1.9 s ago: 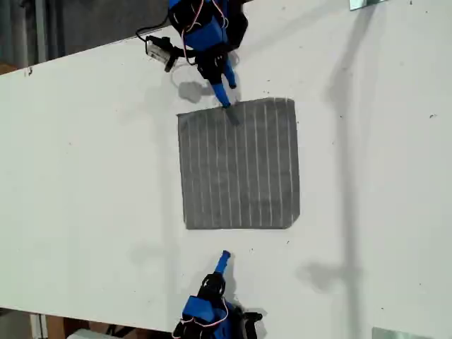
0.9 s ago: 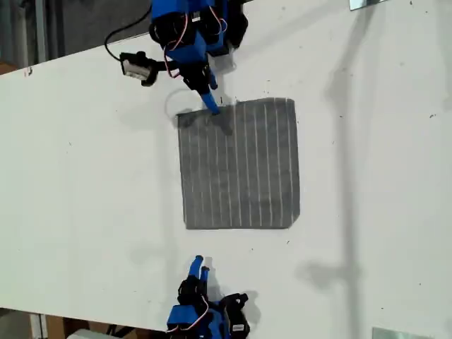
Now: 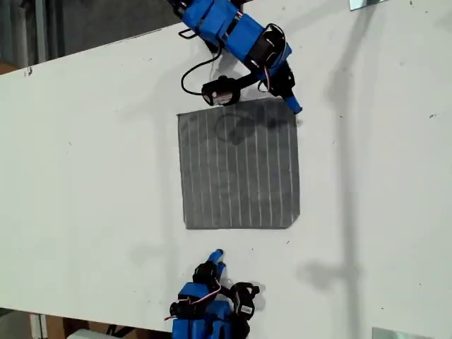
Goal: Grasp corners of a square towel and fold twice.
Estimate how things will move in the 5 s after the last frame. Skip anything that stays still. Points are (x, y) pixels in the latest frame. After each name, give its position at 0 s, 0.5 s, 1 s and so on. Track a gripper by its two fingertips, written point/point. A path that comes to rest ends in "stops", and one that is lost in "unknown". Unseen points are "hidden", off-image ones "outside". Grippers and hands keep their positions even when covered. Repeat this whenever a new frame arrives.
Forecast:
gray striped towel: (239, 166) (239, 166) (239, 166) (239, 165) (240, 166) (240, 168) (240, 168) (240, 168) (241, 168) (242, 170) (254, 173)
right gripper: (299, 112)/(290, 101) (298, 115)/(287, 101) (292, 118)/(283, 102) (289, 112)/(286, 105) (285, 117)/(283, 113) (285, 127)/(283, 124) (285, 127)/(283, 124) (285, 127)/(283, 124) (285, 127)/(283, 124) (290, 129)/(288, 125) (301, 124)/(299, 120)
left gripper: (220, 251)/(222, 263) (220, 249)/(222, 263) (220, 249)/(222, 263) (221, 250)/(223, 263) (225, 250)/(227, 263) (235, 246)/(236, 259) (270, 228)/(267, 241) (288, 216)/(283, 230) (294, 210)/(288, 223) (293, 211)/(291, 216) (297, 215)/(295, 219)

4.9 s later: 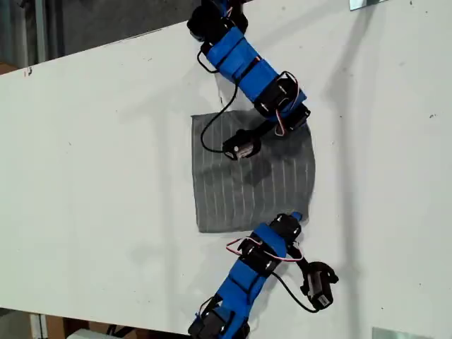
gray striped towel: (253, 172) (258, 179) (242, 183) (232, 184) (228, 181) (227, 179) (228, 178) (229, 177) (229, 177) (228, 176) (231, 173)
right gripper: (302, 124)/(299, 120) (301, 124)/(299, 120) (267, 138)/(266, 135) (232, 144)/(232, 141) (222, 136)/(222, 132) (225, 130)/(225, 127) (236, 129)/(235, 125) (245, 132)/(238, 120) (245, 136)/(235, 114) (226, 133)/(221, 108) (233, 128)/(232, 114)
left gripper: (298, 213)/(296, 218) (291, 228)/(290, 231) (249, 240)/(249, 243) (221, 244)/(221, 248) (216, 238)/(217, 241) (222, 233)/(222, 237) (231, 232)/(231, 236) (235, 229)/(235, 243) (235, 233)/(235, 253) (234, 240)/(235, 259) (214, 249)/(217, 267)

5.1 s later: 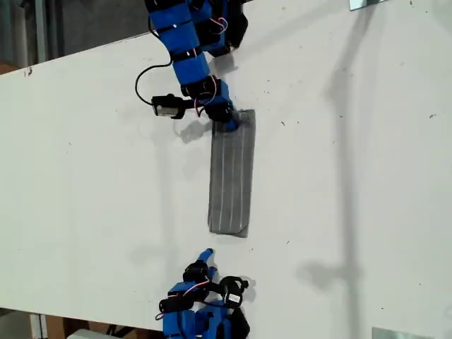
gray striped towel: (232, 173) (234, 153) (236, 134) (234, 132) (233, 132) (230, 143) (232, 153) (232, 154) (234, 154) stops
right gripper: (234, 128)/(234, 114) (232, 108)/(232, 96) (230, 88)/(230, 78) (224, 93)/(224, 84) (216, 101)/(217, 94) (211, 125)/(211, 121) (222, 152)/(220, 147) (226, 168)/(218, 149) (220, 158)/(214, 142) (216, 137)/(214, 124) (220, 104)/(224, 91)
left gripper: (211, 250)/(214, 268) (204, 254)/(208, 272) (197, 257)/(202, 275) stops

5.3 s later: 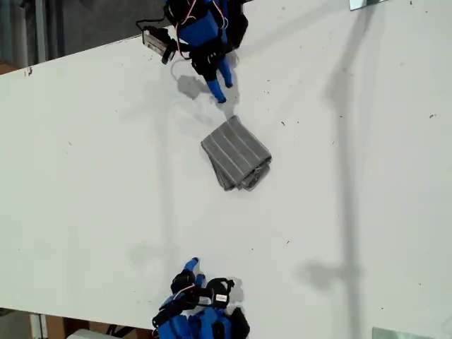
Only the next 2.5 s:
left gripper: (196, 258)/(201, 275) (202, 256)/(209, 271) (222, 251)/(229, 263) (234, 254)/(237, 260) (240, 257)/(242, 260) (243, 258)/(245, 261)

